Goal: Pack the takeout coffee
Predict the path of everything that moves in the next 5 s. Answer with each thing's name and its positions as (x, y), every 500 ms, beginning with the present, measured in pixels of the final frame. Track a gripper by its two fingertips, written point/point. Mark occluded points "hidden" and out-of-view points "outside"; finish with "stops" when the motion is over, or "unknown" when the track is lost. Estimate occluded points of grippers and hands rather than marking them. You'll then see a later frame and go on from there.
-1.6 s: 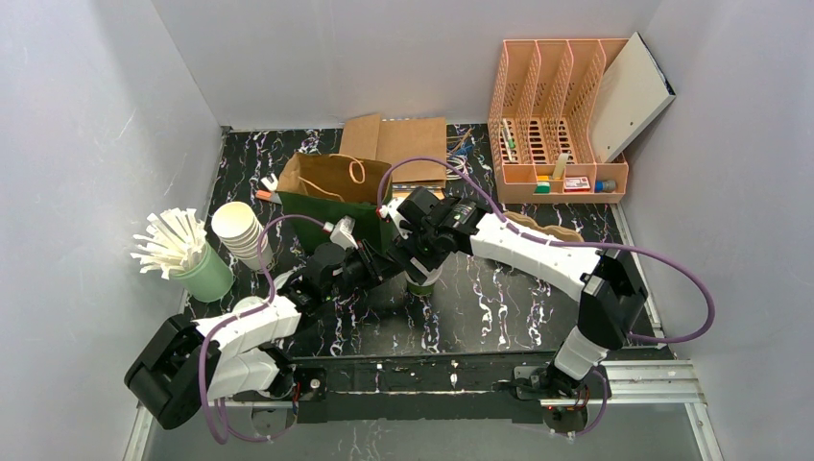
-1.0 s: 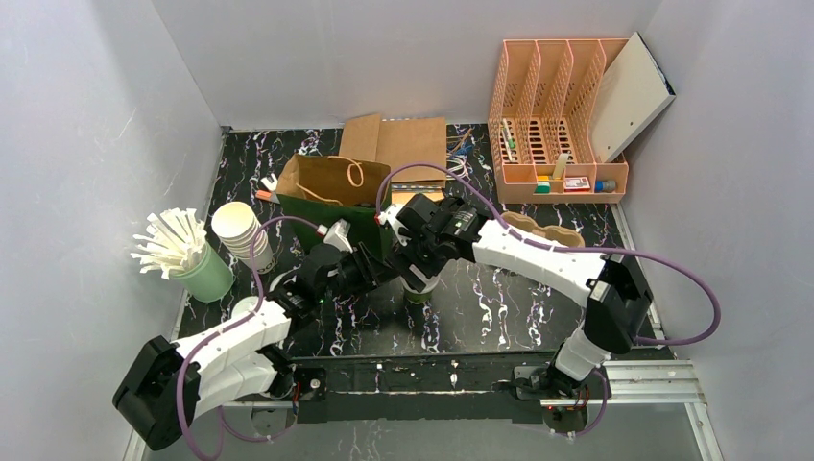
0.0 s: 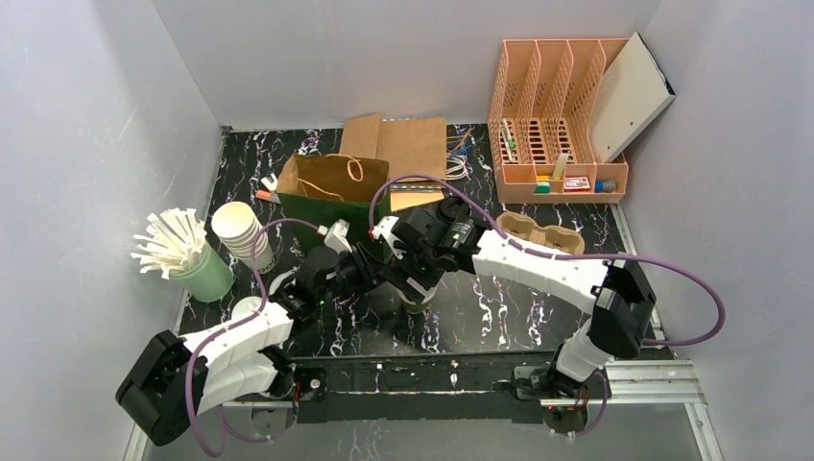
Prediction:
left gripper: (397, 283)/(394, 262) (396, 283)/(394, 262) (394, 282)/(391, 262) (388, 279)/(384, 258) (391, 275)/(387, 254) (406, 287)/(409, 267) (422, 300)/(431, 280) stops
right gripper: (399, 283)/(418, 301) (399, 283)/(418, 301) (398, 285)/(418, 303) (398, 285)/(418, 303) (403, 278)/(425, 299) (426, 279)/(443, 296) (450, 281)/(461, 294) (451, 283)/(461, 294) (445, 286)/(454, 296) stops

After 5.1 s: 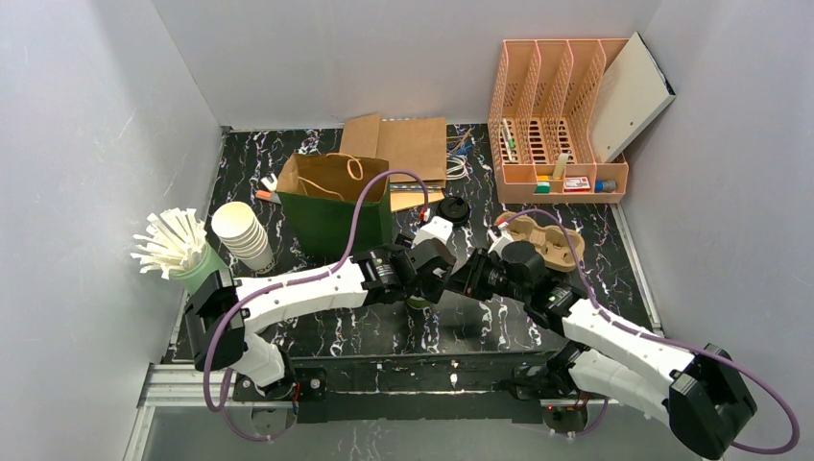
left gripper: (427, 301)/(438, 280) (428, 301)/(439, 280) (429, 301)/(439, 280) (428, 301)/(438, 280) (429, 298)/(441, 275) (432, 294)/(446, 267) (412, 262)/(421, 225) (343, 185)/(334, 131) (290, 167)/(269, 118) (266, 161)/(240, 113) (269, 163)/(243, 116)
right gripper: (444, 283)/(453, 293) (446, 280)/(455, 291) (446, 279)/(455, 290) (446, 281)/(454, 292) (448, 275)/(459, 288) (452, 266)/(466, 281) (448, 260)/(466, 276) (426, 262)/(449, 278) (407, 272)/(432, 294) (397, 278)/(423, 302) (396, 281)/(422, 303)

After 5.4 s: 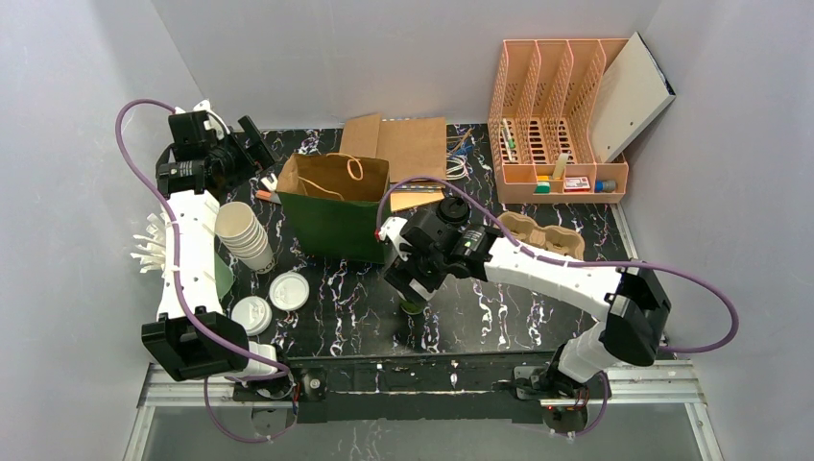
green coffee cup with white lid: (416, 288) (416, 288) (416, 288) (417, 276) (433, 234) (448, 190) (436, 178) (410, 194) (392, 212) (377, 228) (370, 238)
green paper bag: (334, 208) (334, 208) (334, 208) (334, 208) (354, 208) (370, 215) (392, 232) (397, 247) (393, 251) stops
coffee cup with black lid: hidden hidden hidden hidden hidden (394, 228) (414, 245) (420, 262) (418, 267) stops
left gripper: (271, 166)/(246, 118) (272, 167)/(246, 118) (277, 179)/(272, 155) (282, 184)/(286, 173) (306, 185)/(310, 175) (325, 195)/(330, 188) (348, 210)/(353, 204) (353, 218)/(358, 211) (347, 218)/(352, 211) (340, 216)/(345, 209) (337, 216)/(342, 209)
right gripper: (394, 284)/(421, 304) (393, 281)/(419, 302) (394, 278)/(421, 300) (397, 265)/(425, 291) (420, 228)/(443, 263) (443, 192)/(464, 233) (435, 188)/(459, 226) (414, 203)/(442, 235) (391, 214)/(420, 244) (368, 223)/(397, 252) (353, 230)/(383, 256)

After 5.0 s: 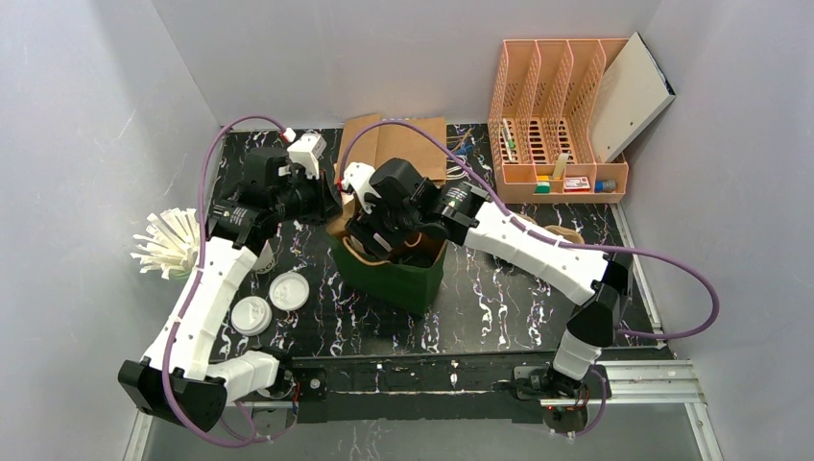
green coffee cup with white lid: (370, 238) (370, 231) (376, 232) (393, 210) (434, 156) (441, 154) (416, 163) (410, 212) (411, 237) (396, 245) (392, 245)
green paper bag: (388, 252) (387, 252) (385, 257) (387, 259) (392, 256) (388, 260) (403, 262) (406, 262) (410, 255) stops
coffee cup with black lid: (415, 267) (415, 267) (416, 270) (416, 271) (418, 271) (409, 272) (426, 278) (432, 281) (434, 275) hidden hidden
left gripper: (337, 216)/(342, 209) (341, 216)/(346, 209) (345, 215)/(350, 208) (346, 220)/(352, 213) (353, 217)/(360, 209) (359, 217)/(366, 209) (368, 219)/(376, 211) (369, 219)/(377, 212) (371, 213)/(380, 205) (377, 209)/(386, 201) (381, 207)/(390, 200)
right gripper: (352, 230)/(383, 256) (356, 223)/(385, 251) (368, 227)/(398, 258) (394, 211)/(422, 236) (433, 177)/(459, 173) (440, 181)/(464, 169) (422, 191)/(451, 161) (421, 234)/(444, 200) (417, 255)/(432, 227) (395, 260)/(411, 234) (388, 259)/(404, 234)

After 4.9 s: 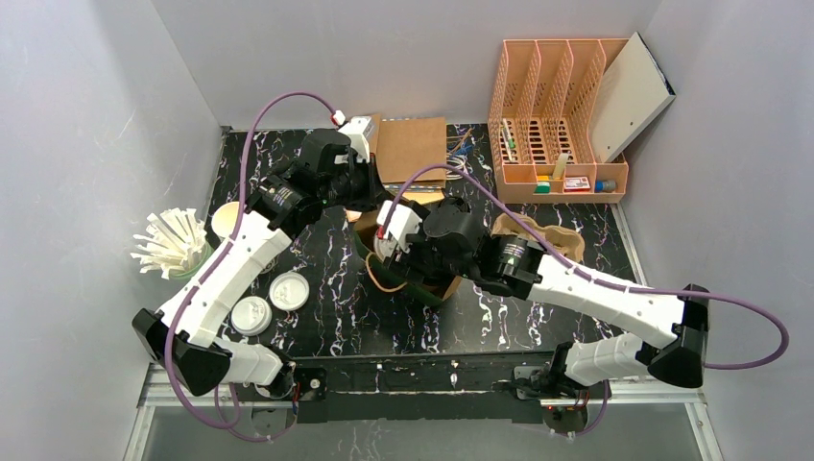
green coffee cup with white lid: (392, 245) hidden hidden (404, 246) (400, 252) (393, 262) stops
green paper bag: (407, 256) (408, 250) (415, 250) (417, 253) (414, 259) (410, 267) (409, 268) (404, 270) stops
left gripper: (380, 208)/(389, 200) (385, 205)/(394, 197) (385, 206)/(394, 199) (387, 212)/(395, 204) (378, 223)/(387, 216) (368, 232)/(377, 224) (365, 230)/(374, 222) (361, 229)/(374, 217) (358, 229)/(373, 218) (355, 232)/(371, 223) (350, 234)/(366, 229)
right gripper: (388, 259)/(404, 234) (388, 259)/(404, 234) (394, 261)/(411, 237) (398, 262)/(414, 238) (394, 267)/(411, 242) (387, 276)/(403, 251) stops

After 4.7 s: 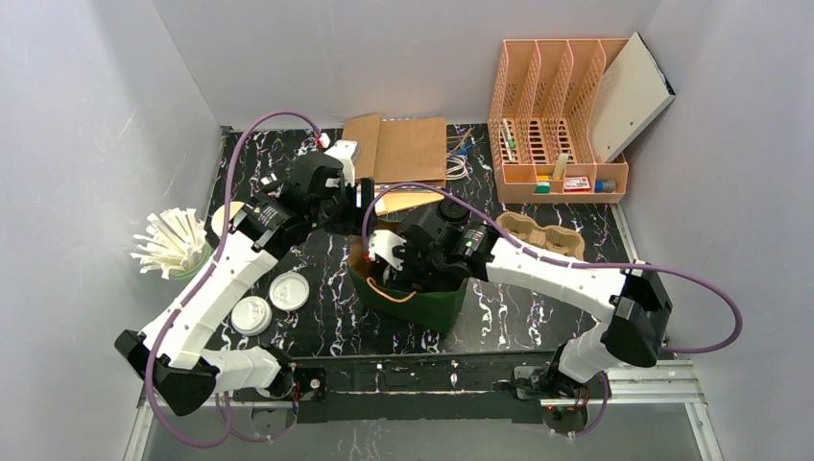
green coffee cup with white lid: (393, 267) (393, 267) (390, 263) (391, 262) (392, 258) (393, 254) (393, 249) (393, 243) hidden hidden hidden
green paper bag: (407, 276) (406, 274) (405, 271) (405, 271) (406, 270) (407, 268) (407, 259) (408, 245) (410, 241) (413, 239) (418, 237)
left gripper: (355, 233)/(371, 225) (347, 235)/(362, 231) (344, 241)/(358, 235) (348, 248)/(362, 244) (350, 249)/(362, 244) (351, 249)/(361, 243) (353, 246)/(362, 239) (355, 239)/(363, 232) (360, 238)/(368, 230) (366, 238)/(374, 230) (370, 236)/(379, 226)
right gripper: (387, 281)/(403, 257) (386, 281)/(403, 257) (385, 277)/(402, 253) (385, 276)/(402, 251) (386, 272)/(403, 248) (386, 268)/(403, 244) (386, 263)/(403, 239) (385, 257)/(402, 233) (388, 255)/(404, 231) (390, 254)/(406, 230) (401, 256)/(417, 231)

